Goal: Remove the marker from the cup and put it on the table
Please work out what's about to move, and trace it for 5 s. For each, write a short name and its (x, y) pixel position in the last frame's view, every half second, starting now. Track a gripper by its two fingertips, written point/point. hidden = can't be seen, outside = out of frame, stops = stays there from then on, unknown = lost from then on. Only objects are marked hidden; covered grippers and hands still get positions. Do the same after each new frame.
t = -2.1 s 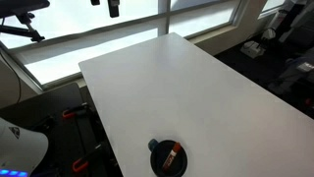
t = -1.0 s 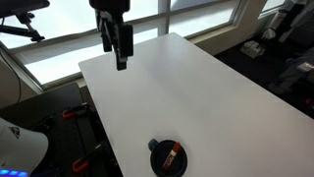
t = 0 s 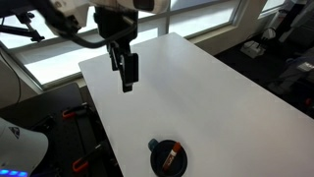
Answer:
gripper: (128, 89)/(117, 70) (138, 111)/(126, 89) (145, 137)/(133, 110) (159, 142)/(145, 115) (159, 143)/(146, 115) (172, 151)/(155, 124) (176, 151)/(158, 123) (188, 155)/(164, 129) (210, 151)/(179, 130) (208, 150)/(177, 130) (205, 146)/(177, 129)

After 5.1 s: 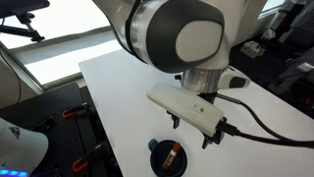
red Expo marker: (171, 157) (171, 157) (171, 157) (171, 157) (171, 157) (171, 157) (171, 157) (170, 158) (170, 160) (169, 163) (176, 160)
dark teal cup: (168, 158) (168, 158) (168, 158) (168, 158) (168, 158) (168, 158) (168, 158) (169, 159) (170, 162) (171, 165) (172, 166)
gripper: (204, 145)/(177, 128) (199, 135)/(175, 119) (194, 133)/(169, 118) (186, 139)/(160, 123) (190, 149)/(162, 130) (191, 149)/(165, 131) (189, 151)/(163, 133) (181, 156)/(166, 144) (176, 156)/(171, 151) (176, 156)/(171, 151) (179, 152)/(172, 146)

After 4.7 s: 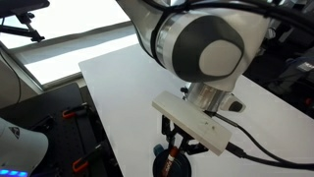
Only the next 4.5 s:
red Expo marker: (169, 163) (180, 159) (193, 152) (209, 125) (205, 102) (193, 100) (187, 100) (185, 104) (176, 99) (171, 97)
gripper: (176, 155)/(170, 150) (182, 150)/(176, 144) (203, 139)/(195, 134) (217, 114)/(209, 111) (212, 94)/(206, 91) (199, 89)/(194, 85) (193, 98)/(189, 93) (195, 98)/(188, 93) (198, 107)/(183, 92) (198, 107)/(183, 91)

